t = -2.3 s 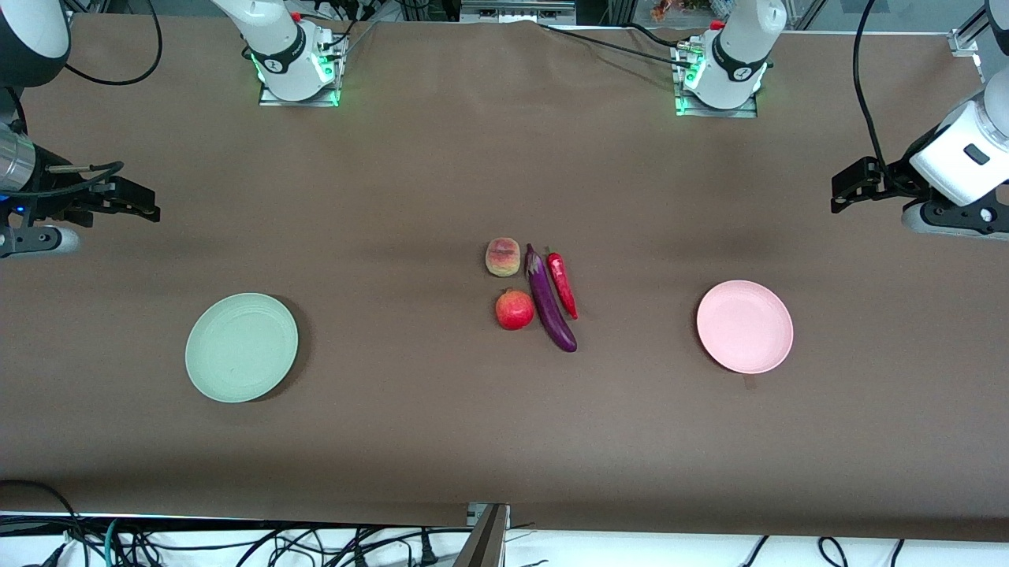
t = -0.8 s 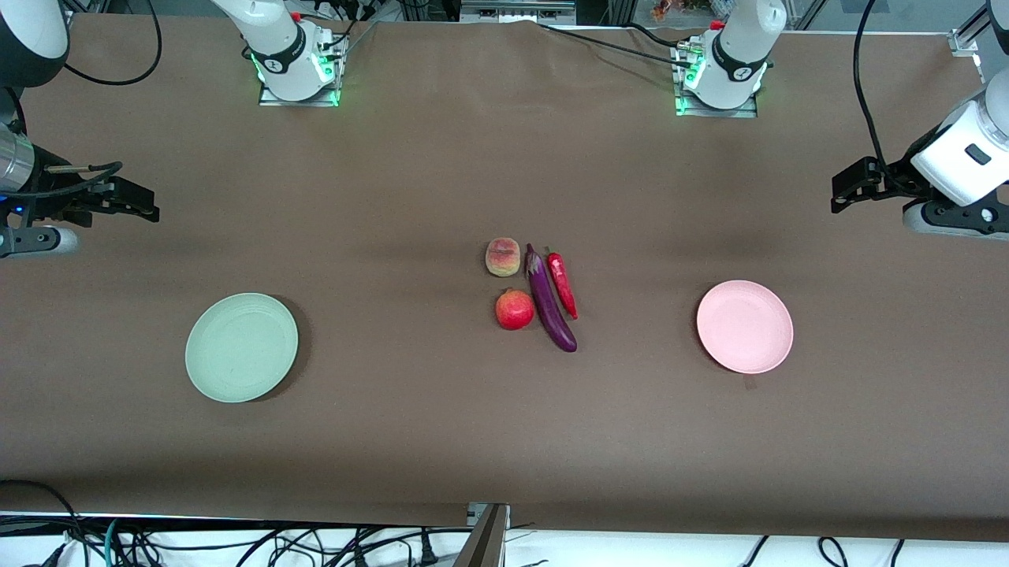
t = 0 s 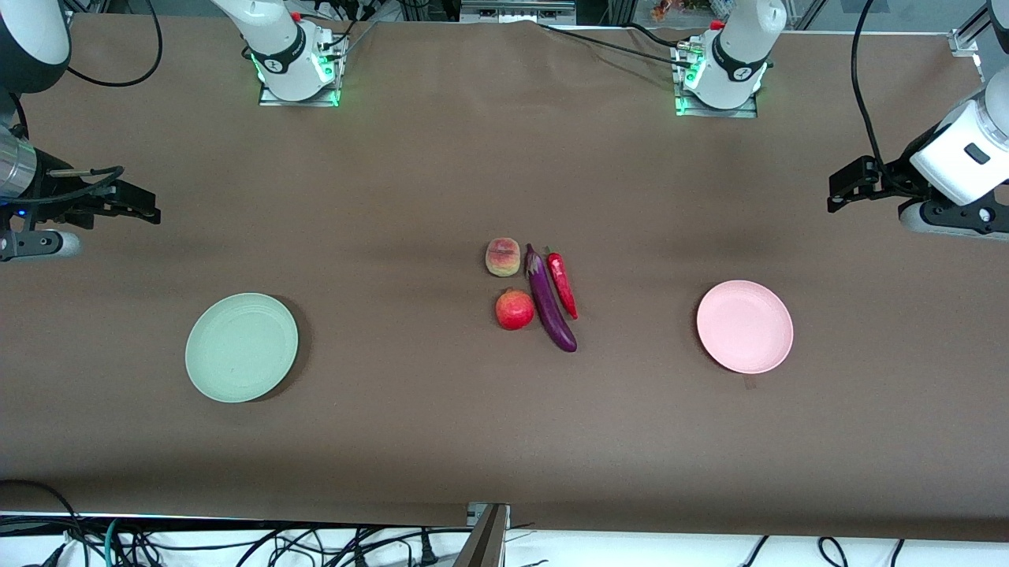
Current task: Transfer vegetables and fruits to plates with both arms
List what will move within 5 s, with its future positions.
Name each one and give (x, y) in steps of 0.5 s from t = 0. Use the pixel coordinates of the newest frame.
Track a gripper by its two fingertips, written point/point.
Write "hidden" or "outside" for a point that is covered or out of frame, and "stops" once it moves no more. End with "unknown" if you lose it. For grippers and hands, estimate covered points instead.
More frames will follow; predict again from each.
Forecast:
robot's right gripper: (94, 223)/(155, 218) (94, 223)/(155, 218) (88, 222)/(149, 218) (90, 223)/(150, 219) (89, 224)/(150, 220) (106, 235)/(166, 229) (142, 244)/(199, 236) (230, 274)/(282, 267) (361, 284)/(408, 286) (446, 283)/(489, 286) (476, 273)/(517, 275)

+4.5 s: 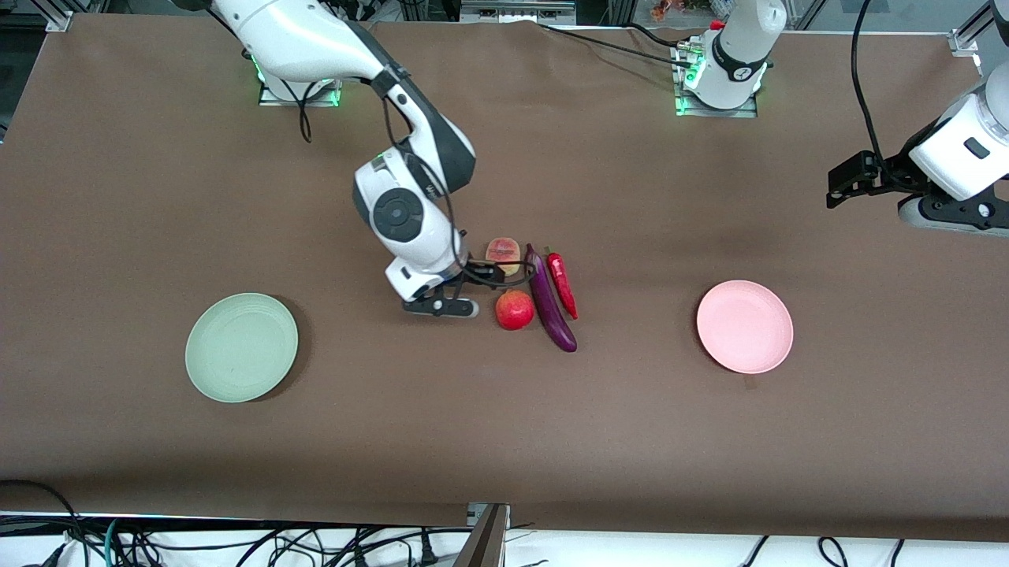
yellow-pink peach: (503, 257) (503, 257) (503, 257) (503, 257) (503, 257) (426, 278) (336, 303) (280, 320) (224, 337) stops
robot's left gripper: (830, 202)/(895, 210) (826, 201)/(892, 209) (809, 204)/(873, 213) (779, 232)/(836, 241) (771, 238)/(827, 247) (710, 236)/(760, 242) (586, 282)/(630, 275) (549, 286)/(587, 275) (547, 283)/(581, 272) (556, 280)/(572, 275) (550, 274)/(564, 269)
robot's right gripper: (447, 283)/(489, 286) (476, 273)/(517, 275) (481, 267)/(521, 268) (482, 265)/(522, 267) (487, 266)/(518, 267) (453, 277)/(487, 278) (299, 321)/(334, 315) (212, 344)/(246, 334) (210, 350)/(243, 341) (206, 351)/(243, 341) (216, 357)/(261, 346)

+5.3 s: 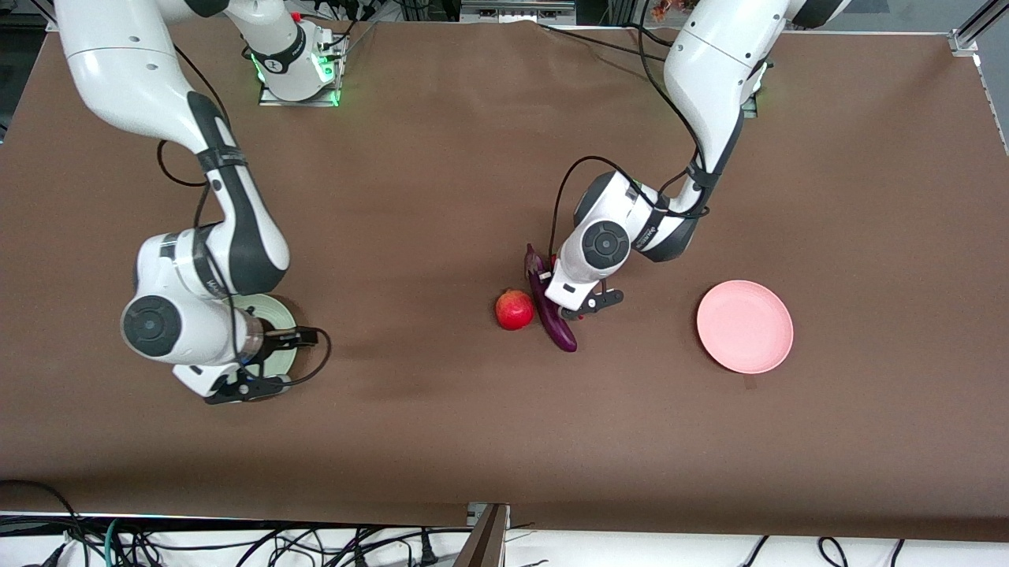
red pomegranate: (514, 310) (514, 310) (514, 310) (514, 310) (514, 310) (513, 310) (492, 321) (397, 347) (302, 348) (276, 346) (260, 342)
purple eggplant: (549, 301) (549, 301) (549, 301) (549, 301) (549, 301) (549, 301) (549, 301) (549, 301) (549, 301) (552, 300) (570, 302)
robot's left gripper: (553, 276)/(565, 273) (658, 313)/(671, 311) (769, 316)/(781, 317) (750, 318)/(763, 320) (734, 318)/(771, 323) (667, 300)/(707, 301) (571, 288)/(610, 278) (553, 291)/(588, 279) (529, 285)/(562, 270) (532, 281)/(553, 272) (535, 277)/(548, 271)
robot's right gripper: (263, 349)/(309, 342) (334, 330)/(378, 333) (446, 311)/(488, 320) (485, 302)/(526, 309) (494, 302)/(534, 307) (492, 306)/(532, 309) (488, 317)/(522, 320) (376, 345)/(414, 347) (271, 349)/(309, 344) (235, 347)/(272, 343) (243, 343)/(279, 339)

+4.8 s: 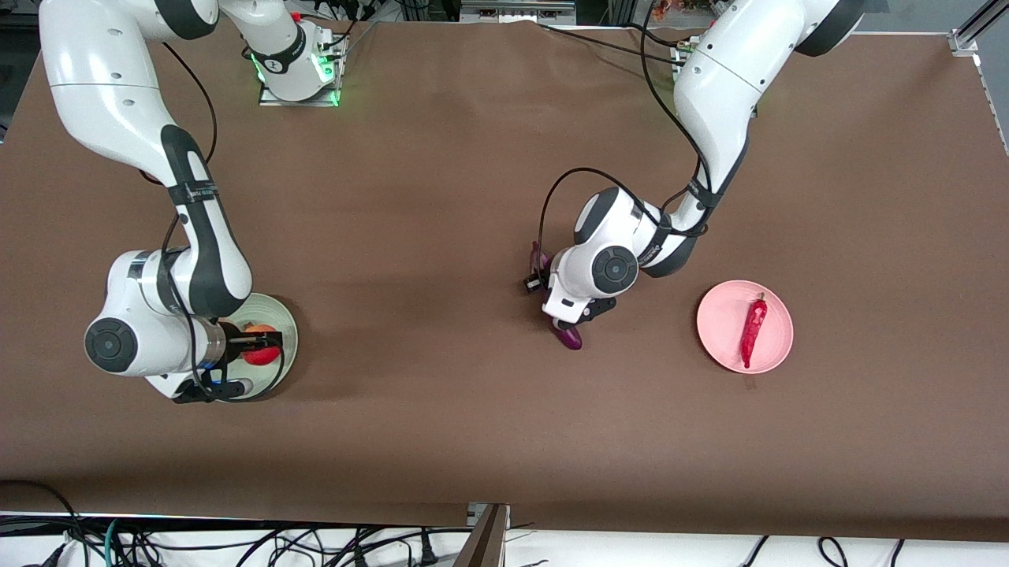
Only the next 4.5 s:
purple eggplant: (553, 299) (595, 305) (706, 295) (718, 301) stops
robot's left gripper: (532, 277)/(549, 270) (573, 280)/(587, 275) (695, 267)/(708, 266) (715, 269)/(727, 268) (719, 278)/(730, 278) (712, 282)/(741, 282) (717, 292)/(755, 294) (787, 257)/(839, 262) (826, 237)/(887, 243) (816, 229)/(879, 240)
robot's right gripper: (240, 345)/(276, 341) (233, 346)/(275, 342) (194, 347)/(241, 341) (146, 296)/(201, 287) (112, 245)/(174, 236) (63, 211)/(130, 206) (75, 210)/(141, 204) stops

